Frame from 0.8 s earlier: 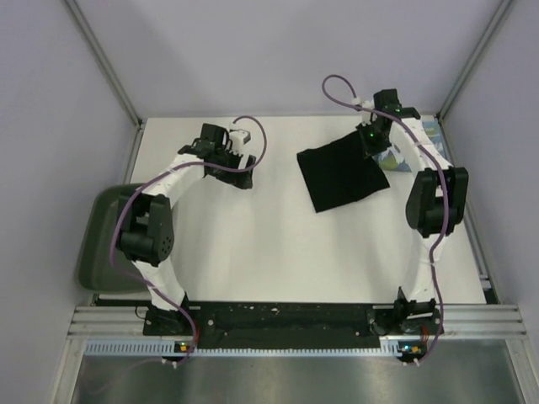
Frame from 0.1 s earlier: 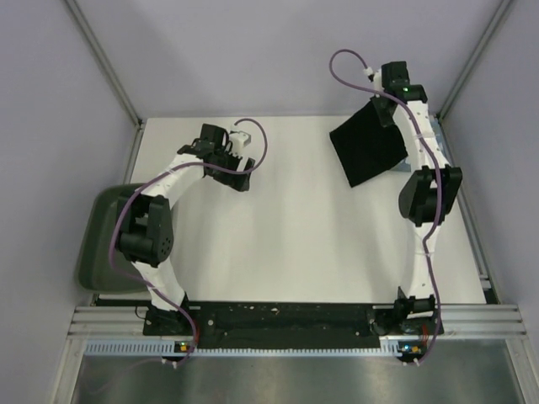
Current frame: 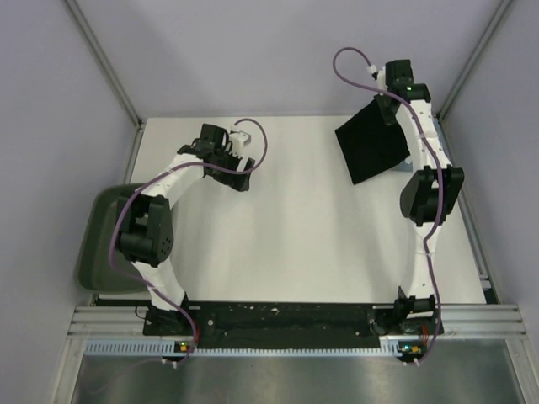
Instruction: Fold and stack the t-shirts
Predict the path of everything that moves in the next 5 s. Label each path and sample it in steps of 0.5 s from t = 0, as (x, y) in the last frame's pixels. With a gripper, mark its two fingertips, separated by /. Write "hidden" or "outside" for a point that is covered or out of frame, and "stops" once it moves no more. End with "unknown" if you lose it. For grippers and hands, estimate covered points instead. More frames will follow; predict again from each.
folded black t-shirt: (374, 142) (381, 139) (387, 136) (394, 133) (403, 128) (409, 130) (413, 138) stops
robot's left gripper: (227, 178)/(248, 188) (227, 178)/(248, 188) (227, 178)/(248, 189) (226, 177)/(247, 188) (225, 177)/(247, 188) (225, 177)/(246, 189) (223, 179)/(244, 191) (224, 178)/(245, 191) (221, 176)/(242, 189) (198, 188)/(222, 199) (190, 196)/(215, 203)
robot's right gripper: (395, 121)/(396, 120) (405, 117)/(407, 117) (410, 110)/(411, 110) (415, 106)/(416, 106) (434, 104)/(435, 104) (441, 113)/(442, 113) (443, 126)/(450, 125) (438, 125)/(469, 120) (406, 124)/(439, 119) (363, 177)/(392, 170) (366, 199)/(396, 195)

